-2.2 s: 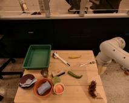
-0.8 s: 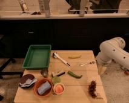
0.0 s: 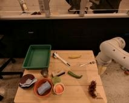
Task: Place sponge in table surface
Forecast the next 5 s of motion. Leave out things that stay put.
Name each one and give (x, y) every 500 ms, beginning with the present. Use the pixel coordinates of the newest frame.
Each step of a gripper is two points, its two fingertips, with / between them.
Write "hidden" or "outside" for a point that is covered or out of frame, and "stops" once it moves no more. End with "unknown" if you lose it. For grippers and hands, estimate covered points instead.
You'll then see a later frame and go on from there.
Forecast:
robot's right gripper: (99, 74)/(95, 59) (99, 74)/(95, 59) (99, 74)/(95, 60) (93, 77)/(86, 62) (86, 81)/(78, 66) (80, 85)/(70, 70) (80, 85)/(70, 70) (73, 87)/(63, 73) (62, 90)/(51, 77) (57, 92)/(47, 79) (57, 92)/(48, 79)

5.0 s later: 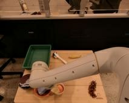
robot's right gripper: (57, 92)/(48, 79) (54, 93)/(44, 81) (49, 94)/(39, 82) (48, 95)/(41, 82) (46, 95)/(39, 83) (46, 95)/(39, 83) (46, 95)/(39, 83) (47, 95)/(40, 83) (47, 93)/(42, 86) (45, 90)/(45, 89) (44, 89)/(44, 88)

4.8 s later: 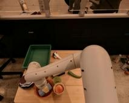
blue-gray sponge: (45, 90) (41, 88) (41, 83) (46, 76) (49, 75) (52, 73) (57, 72) (64, 73) (72, 78) (76, 81) (76, 81)
robot's right gripper: (45, 90)/(45, 89) (41, 88)/(40, 87) (42, 83)/(41, 83) (45, 76)/(45, 76) (46, 76)/(45, 75) (47, 75)/(47, 74) (57, 71)/(56, 70) (63, 72)/(63, 71) (72, 78)/(71, 77) (75, 81)/(75, 80) (75, 81)/(75, 80)

